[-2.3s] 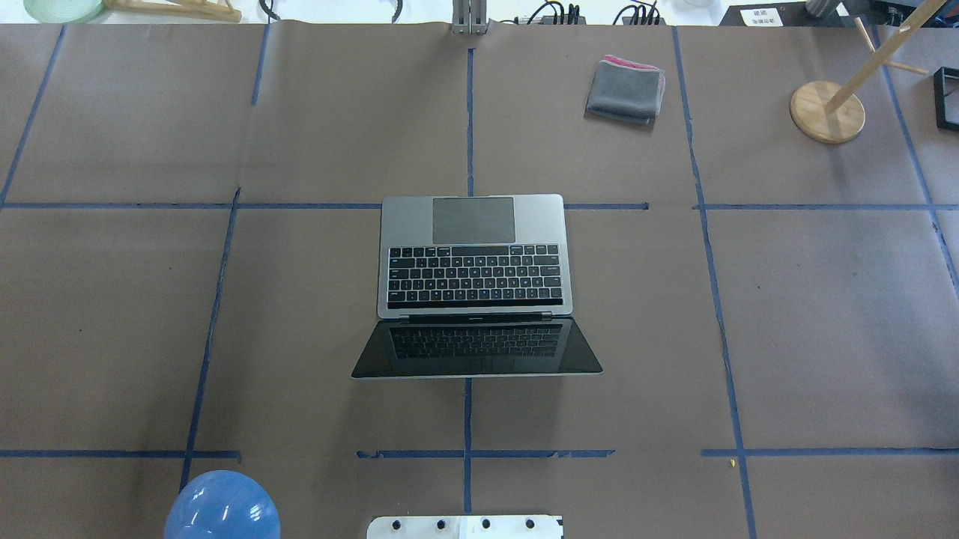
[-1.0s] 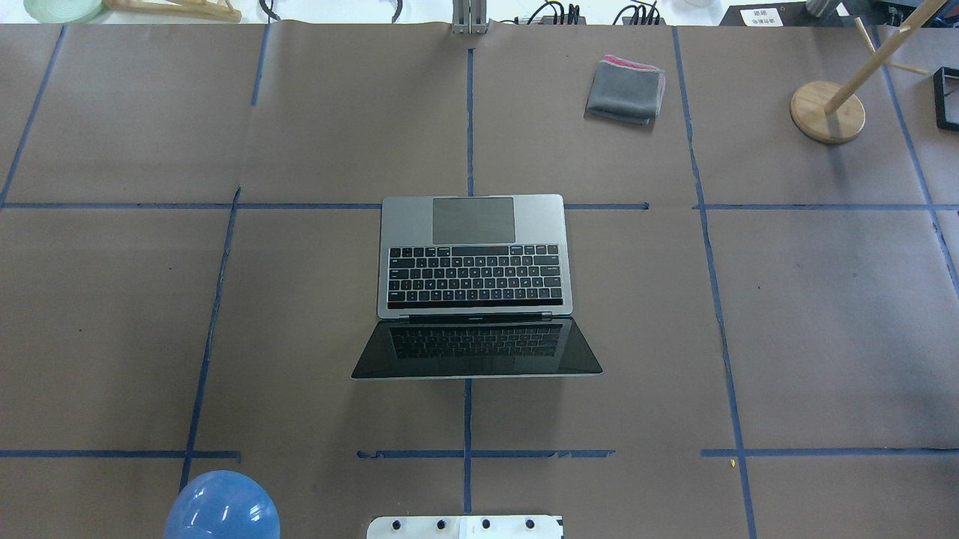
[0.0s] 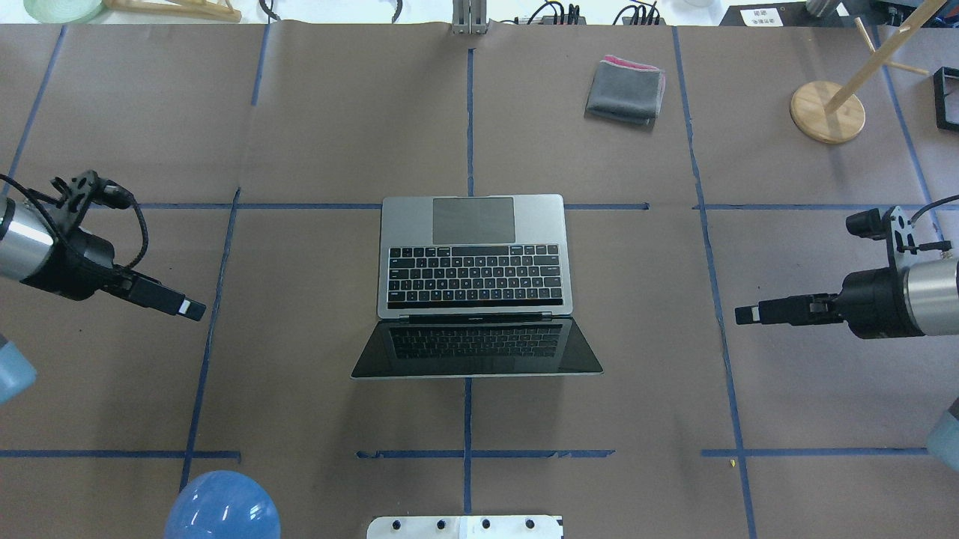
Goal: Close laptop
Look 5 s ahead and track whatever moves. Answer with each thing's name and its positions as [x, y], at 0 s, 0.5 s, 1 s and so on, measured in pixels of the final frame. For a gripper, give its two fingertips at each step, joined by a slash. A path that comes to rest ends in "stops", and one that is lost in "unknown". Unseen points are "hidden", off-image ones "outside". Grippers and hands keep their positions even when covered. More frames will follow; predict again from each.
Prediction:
grey laptop: [477, 287] [477, 287] [477, 287] [477, 287] [477, 287] [477, 287] [477, 284] [478, 281] [477, 270] [476, 259] [475, 256]
robot's left gripper: [166, 294]/[199, 309] [252, 359]/[273, 369] [326, 405]/[326, 405] [356, 396]/[356, 397] [363, 395]/[363, 395] [367, 391]/[367, 391] [371, 386]/[371, 386] [370, 382]/[371, 382] [373, 358]/[374, 358] [367, 324]/[367, 324] [364, 297]/[364, 297]
robot's right gripper: [738, 315]/[771, 314] [710, 375]/[716, 373] [656, 419]/[656, 419] [621, 403]/[621, 403] [613, 392]/[613, 392] [605, 377]/[605, 377] [601, 371]/[601, 371] [586, 370]/[586, 370] [584, 353]/[584, 353] [573, 320]/[573, 320] [569, 284]/[569, 284]

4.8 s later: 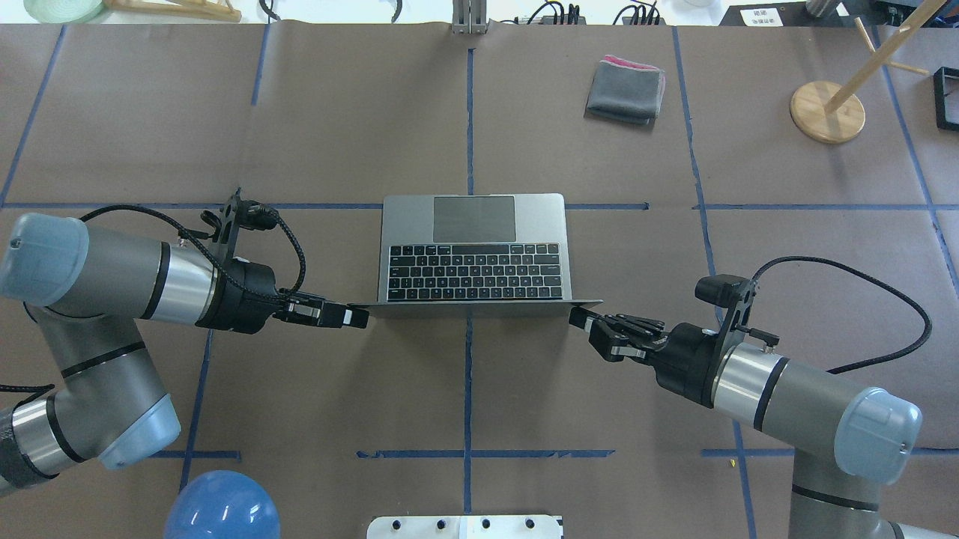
robot's left gripper: [363, 310]/[363, 310] [365, 282]/[365, 282] [377, 254]/[378, 254] [387, 237]/[388, 237] [392, 226]/[393, 226] [390, 222]/[391, 222] [348, 211]/[378, 205] [258, 192]/[307, 185] [91, 154]/[146, 167] outside outside
robot's right gripper: [568, 301]/[568, 301] [566, 263]/[566, 263] [555, 229]/[555, 229] [549, 208]/[549, 208] [556, 209]/[556, 209] [555, 208]/[555, 208] [583, 188]/[601, 192] [663, 170]/[716, 175] [811, 163]/[872, 151] outside outside

